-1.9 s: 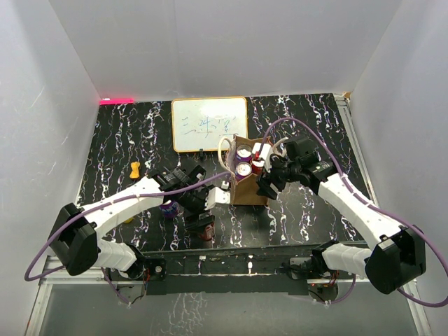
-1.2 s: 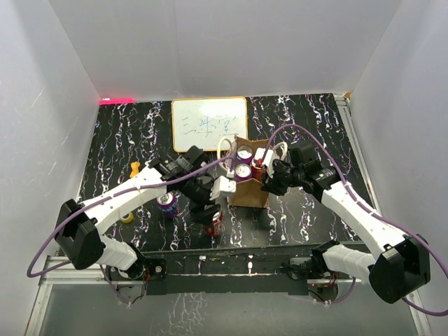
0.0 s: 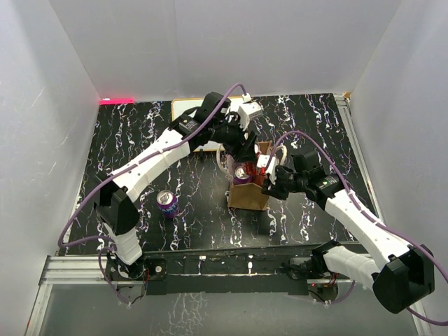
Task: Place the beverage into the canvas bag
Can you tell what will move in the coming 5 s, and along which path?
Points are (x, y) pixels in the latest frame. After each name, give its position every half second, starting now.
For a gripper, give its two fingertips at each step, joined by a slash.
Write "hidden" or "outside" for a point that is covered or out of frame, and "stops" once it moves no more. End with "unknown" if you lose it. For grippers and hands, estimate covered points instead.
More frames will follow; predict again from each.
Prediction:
red soda can: (252, 161) (255, 164) (256, 173) (256, 177) (256, 182) (256, 185) stops
robot's left gripper: (248, 147)/(257, 159) (254, 152)/(262, 162) (256, 160)/(263, 171) (256, 164)/(262, 176) (257, 171)/(261, 184) (258, 173)/(261, 186) (259, 175)/(263, 189) (260, 177)/(264, 190) (258, 177)/(262, 192) (258, 172)/(263, 189) (257, 161)/(262, 181)

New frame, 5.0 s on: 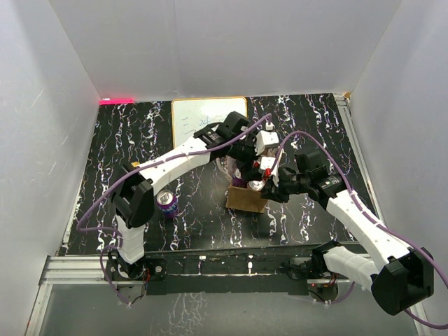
robot's left gripper: (257, 160)/(262, 180) (233, 130)/(242, 152) (179, 125)/(194, 147) (158, 168)/(176, 185) (156, 184)/(174, 197) (160, 192)/(175, 207) (161, 195)/(173, 208) (163, 195)/(174, 206) stops
robot's right gripper: (260, 196)/(260, 192) (259, 199)/(260, 190) (256, 188)/(259, 172) (261, 173)/(269, 155) (266, 171)/(275, 153) (263, 162)/(272, 147) (257, 159)/(266, 143) (257, 162)/(267, 144) (258, 165)/(267, 145) (258, 169)/(267, 149) (258, 170)/(266, 150)

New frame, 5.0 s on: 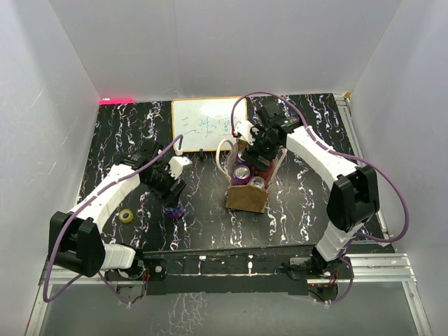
purple soda can: (172, 205) (173, 205) (173, 205) (173, 205) (173, 205) (173, 205) (173, 205) (175, 199) (184, 172) (194, 138) (228, 147)
robot's left gripper: (166, 196)/(176, 206) (167, 196)/(177, 206) (167, 196)/(177, 206) (167, 196)/(177, 206) (167, 196)/(177, 206) (167, 196)/(177, 207) (167, 196)/(177, 207) (169, 188)/(178, 199) (175, 163)/(185, 174) (185, 127)/(196, 140) (222, 133)/(231, 146)
robot's right gripper: (258, 170)/(266, 150) (257, 174)/(264, 155) (258, 173)/(263, 158) (257, 174)/(263, 158) (258, 175)/(264, 158) (257, 174)/(263, 158) (254, 175)/(261, 157) (251, 173)/(259, 154) (249, 164)/(258, 145) (247, 181)/(251, 163) (255, 192)/(258, 178)

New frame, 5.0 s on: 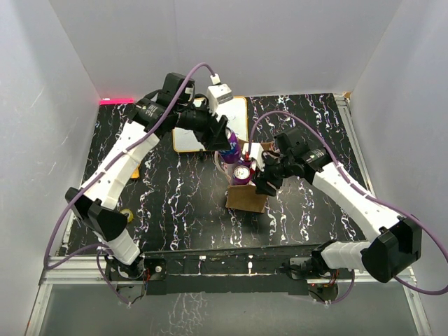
purple soda can: (227, 147) (236, 152) (239, 173) (242, 179) (243, 181) (241, 180) (239, 180) (240, 181) (241, 183) (243, 185) (245, 186)
robot's left gripper: (222, 133)/(230, 146) (233, 139)/(241, 151) (237, 158)/(243, 168) (240, 165)/(246, 176) (238, 169)/(243, 181) (238, 166)/(243, 178) (237, 165)/(242, 177) (239, 169)/(241, 181) (239, 171)/(241, 182) (242, 175)/(245, 184) (244, 176)/(247, 185)
robot's right gripper: (255, 192)/(258, 178) (255, 192)/(255, 189) (254, 196)/(254, 195) (255, 198)/(255, 196) (254, 203)/(255, 195) (254, 198)/(254, 196) (254, 198)/(254, 196) (254, 197)/(254, 196) (255, 196)/(255, 195) (258, 197)/(258, 196) (259, 197)/(259, 195)

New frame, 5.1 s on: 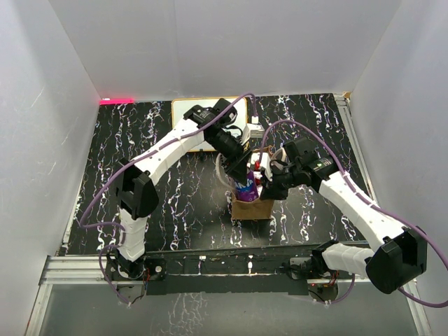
purple soda can: (245, 186) (246, 188) (248, 190) (251, 194) (251, 197) (247, 203) stops
robot's left gripper: (244, 176)/(248, 185) (244, 179)/(246, 188) (248, 179)/(251, 189) (251, 186)/(251, 198) (258, 187)/(256, 201) (249, 197)/(245, 212) (249, 200)/(244, 215) (249, 200)/(244, 215) (250, 194)/(244, 215) (254, 191)/(248, 212) (255, 190)/(253, 203)
robot's right gripper: (259, 197)/(259, 196) (262, 199)/(262, 198) (262, 202)/(262, 199) (261, 203)/(262, 193) (267, 202)/(269, 192) (276, 184)/(279, 174) (283, 173)/(288, 163) stops

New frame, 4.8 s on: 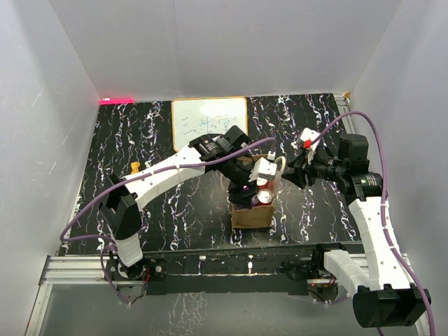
robot's left gripper: (255, 192)/(252, 208) (249, 189)/(248, 200) (247, 202)/(246, 211) (253, 186)/(253, 195) (247, 177)/(248, 185) (250, 181)/(251, 190) (247, 172)/(251, 188) (215, 121)/(229, 138) (153, 120)/(178, 129) (113, 119)/(141, 117) (110, 117)/(137, 112)
robot's right gripper: (282, 174)/(288, 163) (282, 174)/(288, 163) (281, 175)/(287, 165) (281, 175)/(287, 165) (281, 175)/(287, 165) (281, 175)/(287, 165) (284, 174)/(291, 163) (308, 160)/(322, 152) (306, 150)/(324, 143) (309, 133)/(334, 126) (314, 123)/(340, 118)

